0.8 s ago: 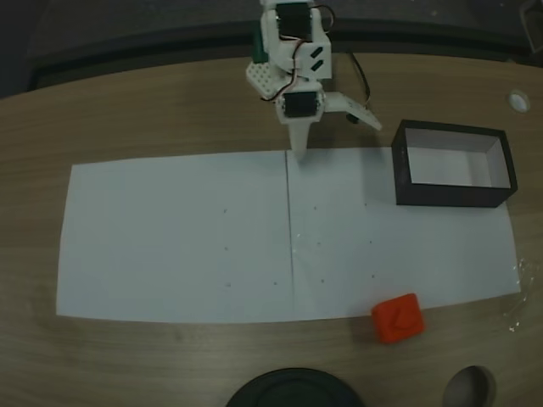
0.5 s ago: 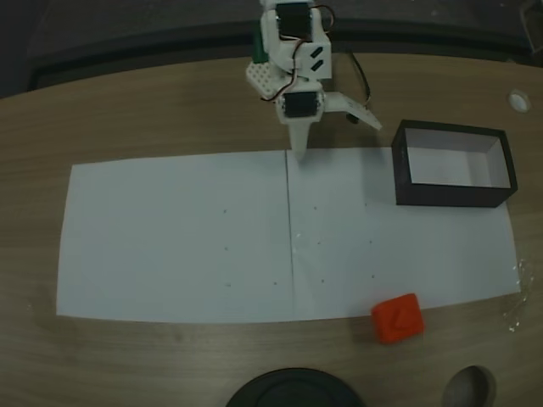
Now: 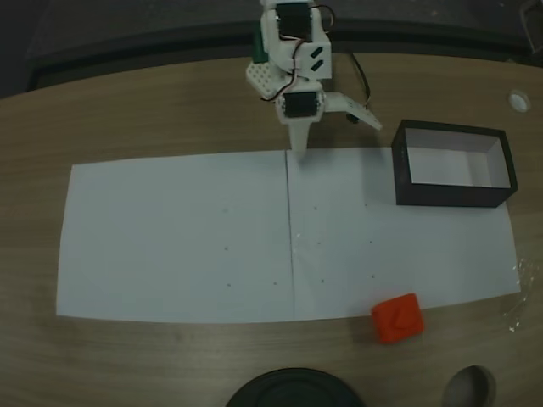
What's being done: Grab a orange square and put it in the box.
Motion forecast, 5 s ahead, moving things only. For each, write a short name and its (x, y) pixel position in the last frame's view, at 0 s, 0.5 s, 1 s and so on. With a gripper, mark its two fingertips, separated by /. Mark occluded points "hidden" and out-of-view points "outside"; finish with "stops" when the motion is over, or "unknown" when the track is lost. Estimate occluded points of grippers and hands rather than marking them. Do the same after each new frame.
gripper: (304, 172)/(304, 172) (304, 172)/(304, 172) (304, 172)/(304, 172) (304, 172)/(304, 172) (304, 172)/(304, 172) (304, 172)/(304, 172) (337, 143)/(330, 152) (426, 208)/(403, 196) (458, 299)/(432, 274) (440, 323)/(416, 295) (425, 341)/(411, 322)

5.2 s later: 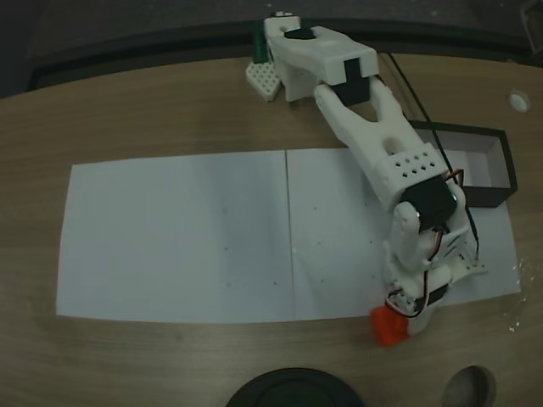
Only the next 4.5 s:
orange cube: (395, 321) (468, 196) (471, 135) (459, 127) (448, 143) (439, 152) (429, 161) stops
gripper: (425, 342)/(417, 330) (496, 231)/(475, 228) (518, 65)/(504, 67) (493, 130)/(478, 129) (489, 135)/(475, 134) (482, 145)/(456, 141) (316, 62)/(316, 62) (298, 56)/(298, 56) (296, 162)/(296, 162) (293, 174)/(293, 174)

